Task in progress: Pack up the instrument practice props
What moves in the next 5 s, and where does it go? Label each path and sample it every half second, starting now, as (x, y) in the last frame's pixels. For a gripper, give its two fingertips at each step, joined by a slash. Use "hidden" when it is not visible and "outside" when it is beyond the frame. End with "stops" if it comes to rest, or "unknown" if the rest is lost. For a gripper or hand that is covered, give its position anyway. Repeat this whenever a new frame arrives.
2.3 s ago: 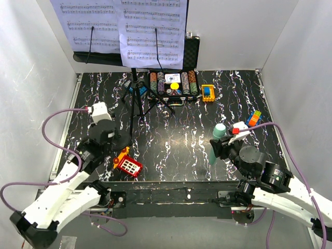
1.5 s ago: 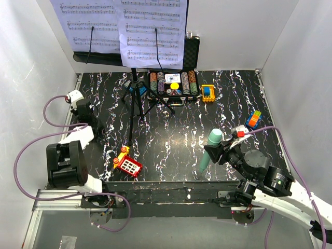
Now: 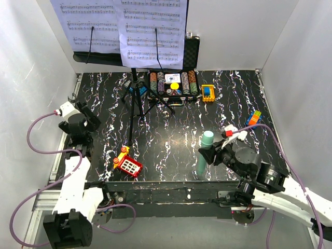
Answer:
mint green toy microphone: (204, 153) (190, 153) (176, 150) (167, 146) (162, 146) (133, 143) (91, 139) (89, 138) (84, 135) (84, 140) (84, 138)
robot's left gripper: (76, 126)/(91, 116) (110, 127)/(122, 119) (146, 137)/(150, 132) (165, 148)/(167, 150) (166, 150)/(167, 151) (149, 140)/(152, 140) (94, 144)/(100, 139) (84, 137)/(88, 131) (84, 141)/(86, 134) (85, 147)/(86, 141) (86, 141)/(88, 135)
robot's right gripper: (199, 149)/(205, 145) (182, 148)/(188, 145) (170, 143)/(173, 142) (162, 136)/(165, 137) (157, 137)/(160, 137) (170, 138)/(177, 137) (183, 147)/(191, 145) (185, 148)/(193, 145) (188, 151)/(195, 147) (193, 155)/(200, 150) (195, 157)/(202, 153)

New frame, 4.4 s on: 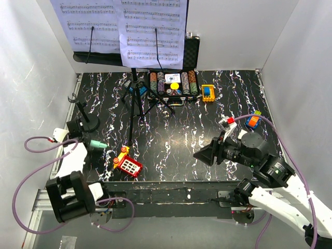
robot's left gripper: (84, 145)/(86, 139) (86, 142)/(88, 137) (86, 141)/(89, 132) (87, 147)/(91, 132) (87, 144)/(92, 125) (123, 128)/(136, 115) (123, 114)/(137, 109) (127, 103)/(144, 106) (112, 69)/(131, 76) (142, 56)/(159, 59) (143, 46)/(159, 50)
robot's right gripper: (193, 154)/(200, 149) (195, 157)/(202, 153) (194, 157)/(202, 153) (195, 157)/(202, 153) (194, 157)/(201, 152) (193, 157)/(201, 153) (192, 148)/(200, 144) (197, 102)/(208, 98) (195, 74)/(205, 71) (191, 62)/(201, 59) (181, 54)/(191, 50)

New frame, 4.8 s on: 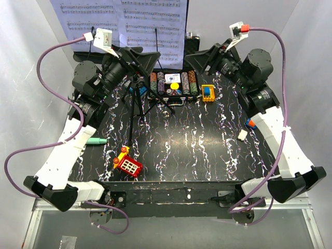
sheet music page: (151, 29) (151, 29) (151, 29) (151, 29) (151, 29) (151, 29) (153, 30) (156, 31) (157, 32) (159, 33) (166, 33)
sheet music page: (90, 19) (90, 19) (90, 19) (90, 19) (90, 19) (90, 19) (93, 18) (96, 17) stops
robot's left gripper: (142, 48)/(159, 52) (147, 44)/(162, 47) (151, 44)/(162, 47) (153, 43)/(160, 45) (155, 43)/(161, 45) (160, 43)/(161, 44) (159, 44)/(160, 44) (159, 46)/(160, 46) stops
robot's right gripper: (186, 56)/(195, 52) (177, 50)/(186, 45) (179, 50)/(181, 49) (179, 50)/(180, 49) (179, 50)/(180, 49) (179, 50)/(180, 50) (181, 53)/(182, 53) (184, 56)/(186, 55) (181, 56)/(191, 52) (182, 51)/(187, 49) (190, 53)/(193, 52)

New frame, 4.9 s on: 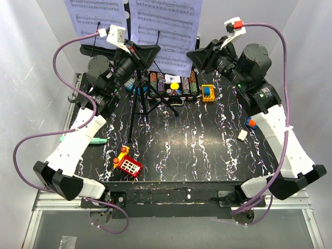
sheet music page: (165, 33) (172, 35) (191, 38) (219, 58) (214, 92) (210, 111) (225, 120) (226, 112) stops
robot's left gripper: (157, 46)/(158, 46) (157, 46)/(158, 46) (156, 46)/(157, 47) (152, 45)/(158, 47) (141, 47)/(157, 52) (125, 71)/(139, 78) (122, 91)/(135, 96) (126, 97)/(139, 101) (126, 99)/(140, 103) (119, 90)/(135, 93) (91, 74)/(113, 68)
robot's right gripper: (188, 52)/(192, 51) (195, 56)/(195, 56) (212, 62)/(212, 62) (239, 93)/(239, 93) (228, 115)/(228, 115) (218, 128)/(218, 128) (230, 132)/(230, 132) (235, 122)/(235, 122) (234, 119)/(240, 126) (206, 98)/(215, 98) (180, 106)/(191, 100)

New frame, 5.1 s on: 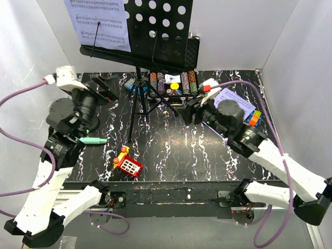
sheet music page: (98, 17) (98, 17) (98, 17) (98, 17) (98, 17) (97, 18) (101, 25) (117, 29) (128, 32) stops
black tripod music stand: (137, 54) (137, 54) (137, 54) (137, 54) (137, 54) (137, 55) (143, 63) (159, 69) (170, 72) stops
robot's left gripper: (95, 80)/(117, 75) (120, 117)/(138, 114) (126, 108)/(143, 107) (128, 106)/(140, 106) (134, 108)/(137, 108) (135, 110)/(137, 110) (140, 119)/(143, 120) (151, 126)/(153, 127) (161, 128)/(163, 129) (161, 128)/(166, 129) (152, 126)/(166, 129)
robot's right gripper: (178, 108)/(189, 102) (169, 106)/(182, 102) (156, 94)/(166, 89) (155, 95)/(160, 91) (155, 94)/(157, 92) (155, 96)/(157, 94) (161, 105)/(162, 103) (171, 114)/(173, 112) (180, 115)/(181, 113) (178, 119)/(185, 114) (181, 125)/(194, 116)

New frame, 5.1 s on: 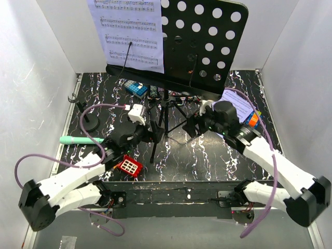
robot's left gripper: (150, 125)/(164, 128) (116, 109)/(133, 114) (119, 68)/(141, 72) (124, 64)/(142, 67) (127, 63)/(143, 67) (130, 66)/(142, 70) (132, 68)/(141, 71) (129, 67)/(138, 69) (130, 62)/(136, 64) (135, 62)/(137, 62) (122, 62)/(133, 64)
robot's right gripper: (182, 127)/(195, 117) (173, 163)/(181, 148) (157, 117)/(173, 101) (162, 67)/(185, 58) (152, 67)/(172, 58) (146, 68)/(164, 60) (151, 65)/(155, 63) (153, 64)/(153, 64) (155, 64)/(155, 64) stops

